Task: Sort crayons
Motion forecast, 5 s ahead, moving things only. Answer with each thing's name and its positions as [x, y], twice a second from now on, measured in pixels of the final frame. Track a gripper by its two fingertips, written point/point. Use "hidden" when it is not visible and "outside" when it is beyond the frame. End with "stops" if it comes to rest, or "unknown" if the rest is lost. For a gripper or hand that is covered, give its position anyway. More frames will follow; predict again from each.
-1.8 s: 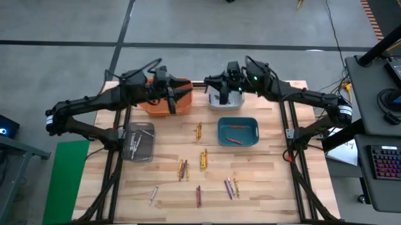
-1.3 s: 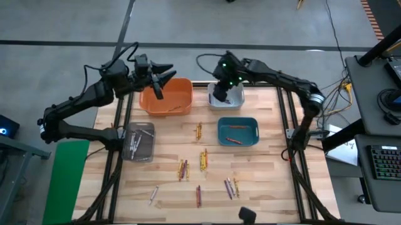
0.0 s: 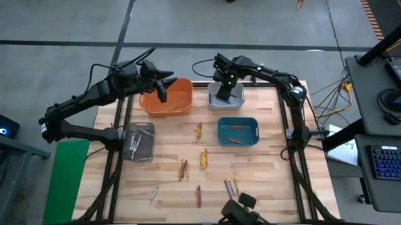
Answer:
robot's left gripper: [174, 73]/[177, 78] [173, 89]/[177, 92] [175, 124]/[179, 126] [174, 150]/[179, 152] [173, 162]/[178, 165] [175, 164]/[180, 167] [177, 164]/[181, 167] [176, 164]/[181, 167] [177, 164]/[179, 165] [178, 161]/[178, 161] [181, 139]/[181, 139]
robot's right gripper: [224, 92]/[225, 89] [222, 88]/[224, 85] [221, 99]/[223, 97] [222, 119]/[223, 116] [223, 124]/[224, 121] [223, 124]/[224, 121] [223, 124]/[224, 121] [223, 124]/[224, 121] [223, 124]/[224, 121] [223, 124]/[224, 121] [223, 121]/[224, 118]

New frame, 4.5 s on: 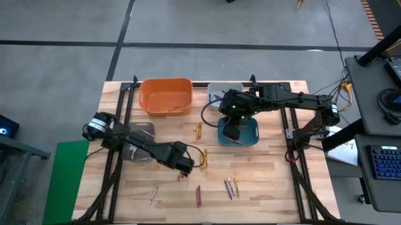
robot's left gripper: [178, 161]/[178, 161] [181, 139]/[181, 139] [172, 105]/[172, 105] [166, 94]/[166, 94] [167, 100]/[167, 100] [167, 97]/[168, 99] [172, 93]/[173, 95] [172, 118]/[173, 120] [162, 166]/[164, 168] [151, 194]/[153, 196] [156, 193]/[156, 193]
robot's right gripper: [223, 124]/[224, 121] [223, 121]/[224, 118] [218, 98]/[219, 95] [217, 72]/[219, 71] [217, 71]/[219, 70] [217, 72]/[219, 70] [218, 88]/[220, 87] [217, 111]/[218, 109] [216, 126]/[217, 123] stops

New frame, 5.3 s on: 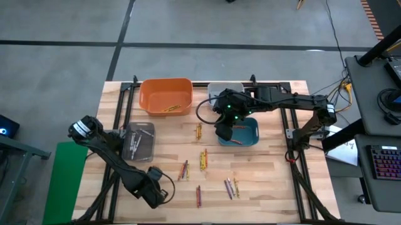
white crayon: hidden hidden hidden hidden hidden hidden [140, 142] [140, 142] [147, 143] stops
robot's left gripper: [153, 189]/[153, 190] [154, 191]/[158, 193] [155, 191]/[157, 191] [154, 193]/[154, 193] [154, 169]/[154, 169] [146, 140]/[146, 140] [142, 136]/[142, 136] [142, 137]/[143, 137] [147, 134]/[151, 134] [159, 108]/[162, 110] [169, 100]/[170, 102]
robot's right gripper: [216, 127]/[217, 124] [216, 127]/[217, 124] [216, 127]/[217, 124] [216, 127]/[216, 124] [216, 127]/[216, 124] [216, 127]/[217, 124] [216, 127]/[217, 124] [216, 126]/[217, 123] [217, 129]/[218, 127] [218, 144]/[220, 143] [223, 180]/[226, 180]

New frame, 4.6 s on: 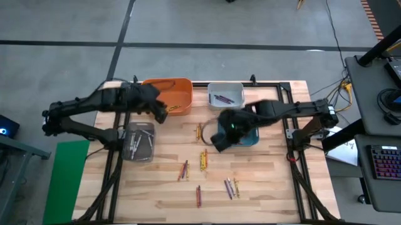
white crayon: [231, 187] [231, 187] [232, 187] [236, 187] [239, 187] stops
yellow crayon: [236, 188] [236, 188] [237, 188] [240, 188] [243, 189] [248, 190] [253, 191] stops
robot's left gripper: [164, 104]/[166, 106] [169, 99]/[170, 102] [158, 96]/[158, 99] [154, 96]/[155, 99] [155, 96]/[156, 99] [158, 97]/[159, 100] [162, 98]/[163, 101] stops
robot's right gripper: [218, 149]/[221, 148] [224, 186]/[228, 186] [223, 190]/[226, 188] [224, 188]/[227, 186] [226, 186]/[229, 185] [224, 187]/[227, 186] [224, 185]/[225, 182] [228, 188]/[227, 185] [228, 188]/[227, 185] [226, 184]/[225, 184] [210, 164]/[210, 163]

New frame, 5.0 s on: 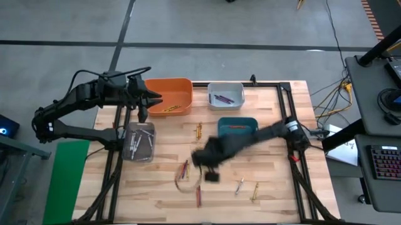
robot's left gripper: [162, 97]/[163, 100] [163, 96]/[164, 99] [169, 92]/[171, 93] [178, 102]/[180, 103] [185, 115]/[187, 116] [189, 129]/[192, 130] [194, 134]/[196, 134] [194, 130]/[199, 132] [194, 126]/[198, 127] [194, 131]/[198, 132] [194, 131]/[198, 133]
robot's right gripper: [210, 164]/[210, 163] [212, 98]/[212, 98] [230, 88]/[230, 88] [229, 93]/[230, 92] [228, 92]/[229, 90] [230, 89]/[231, 87] [232, 94]/[233, 93] stops

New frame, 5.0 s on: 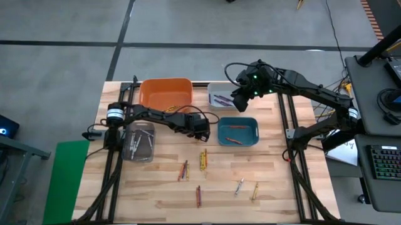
robot's left gripper: [194, 131]/[198, 133] [190, 132]/[194, 134] [189, 134]/[189, 134] [179, 119]/[179, 119] [161, 95]/[161, 95] [158, 92]/[159, 93] [159, 90]/[162, 91] [168, 79]/[171, 81] [166, 73]/[169, 75] stops
robot's right gripper: [231, 96]/[232, 94] [231, 96]/[232, 94] [231, 95]/[232, 94] [231, 96]/[232, 94] [232, 94]/[233, 92] [231, 94]/[233, 93] [228, 108]/[230, 108] [251, 156]/[252, 155] [264, 190]/[266, 190] [257, 188]/[263, 188] [252, 190]/[257, 189]

